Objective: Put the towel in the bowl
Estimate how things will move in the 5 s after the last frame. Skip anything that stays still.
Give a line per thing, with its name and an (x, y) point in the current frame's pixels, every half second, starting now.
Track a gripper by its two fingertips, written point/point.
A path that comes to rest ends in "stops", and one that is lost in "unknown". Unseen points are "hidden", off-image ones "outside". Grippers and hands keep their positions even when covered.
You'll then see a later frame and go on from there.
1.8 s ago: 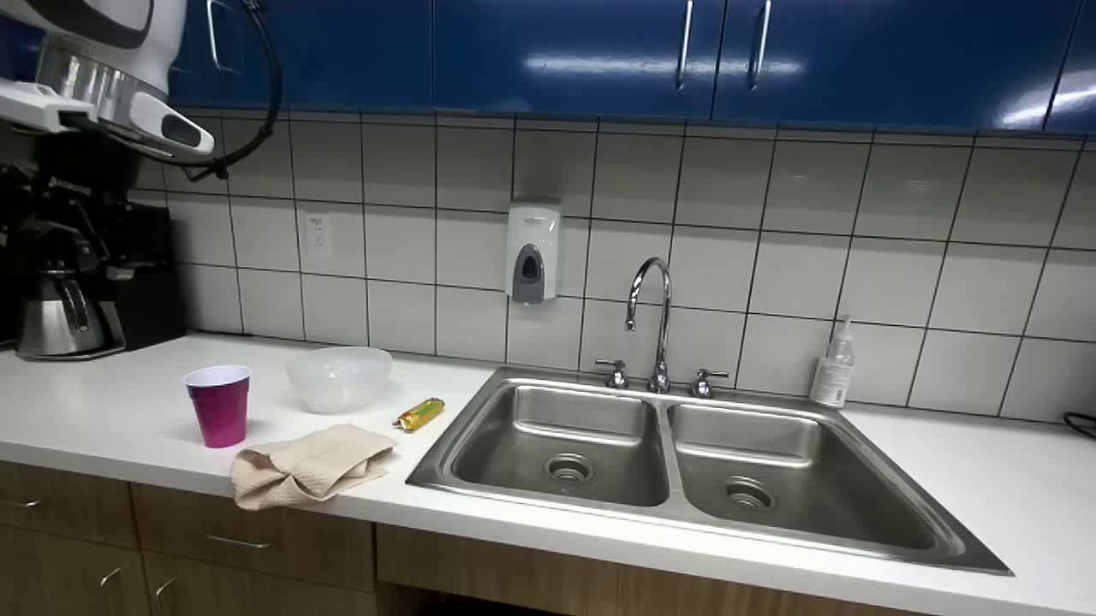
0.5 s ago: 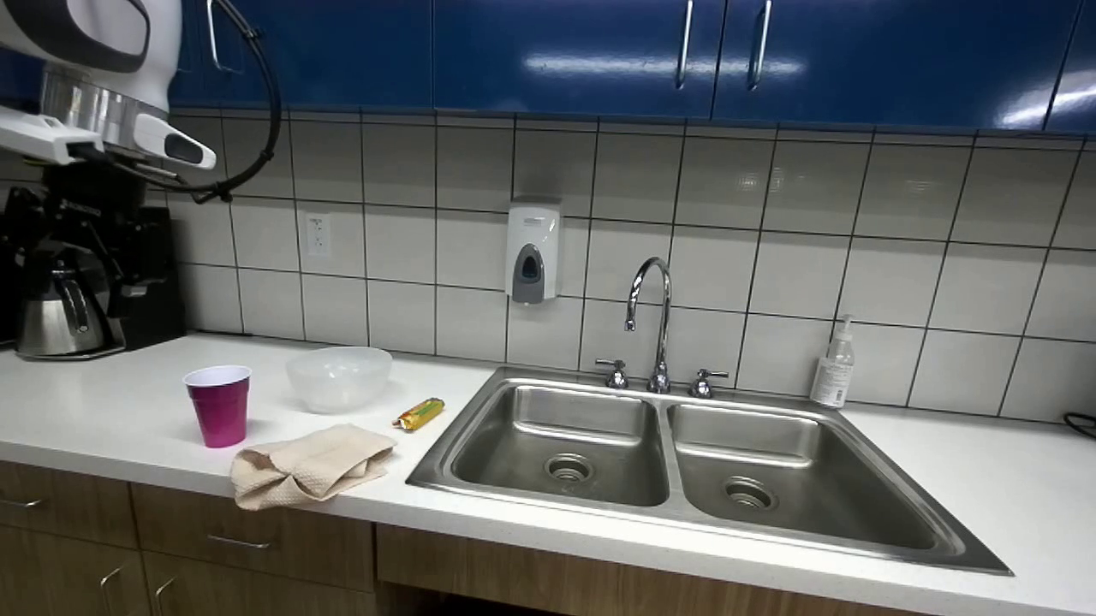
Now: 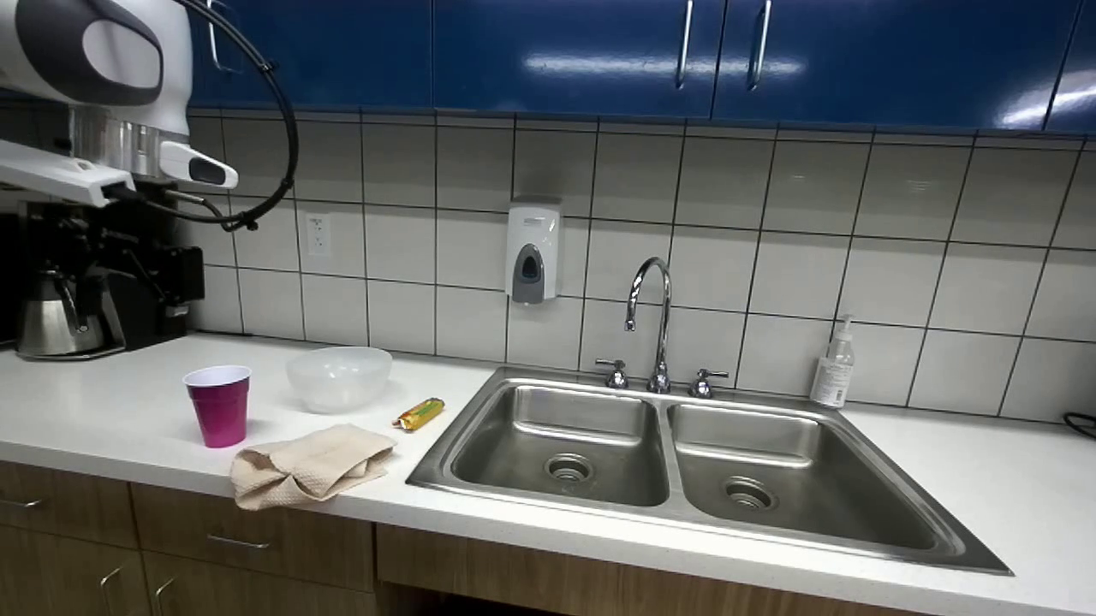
beige towel: (312, 465) (312, 465) (312, 465) (312, 465) (312, 465) (312, 466) (312, 467) (312, 467) (312, 460) (312, 455) (316, 415)
gripper: (167, 333)/(92, 316) (232, 362)/(166, 349) (274, 391)/(219, 379) (300, 415)/(251, 403) (321, 413)/(278, 401) (336, 434)/(299, 421) (333, 458)/(298, 443) (328, 472)/(299, 455) (325, 465)/(313, 457) (321, 461)/(316, 458) (324, 423)/(319, 420)

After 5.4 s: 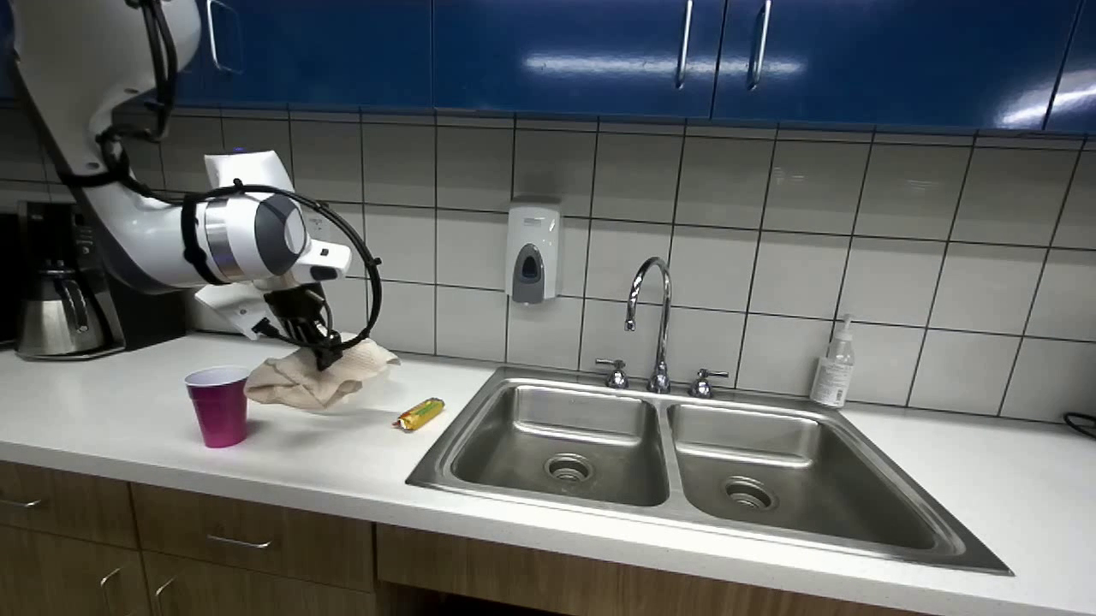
beige towel: (320, 375) (308, 350) (296, 325) (308, 327) (325, 332) (332, 341) (337, 350) (339, 361) (338, 373) stops
gripper: (325, 371)/(319, 368) (316, 332)/(310, 329) (299, 317)/(293, 315) (313, 321)/(307, 318) (332, 331)/(326, 329) (337, 336)/(332, 334) (340, 347)/(336, 345) (349, 352)/(336, 346) (355, 352)/(325, 338) (352, 348)/(322, 334) (342, 335)/(311, 319)

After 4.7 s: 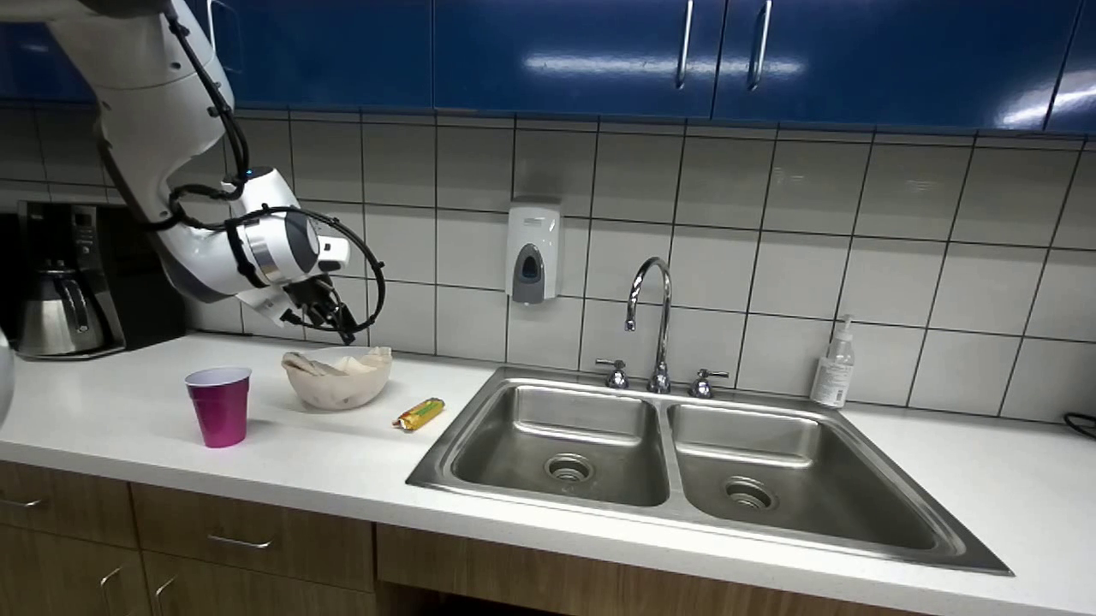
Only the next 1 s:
gripper: (349, 341)/(318, 327) (336, 330)/(304, 313) (317, 316)/(282, 296)

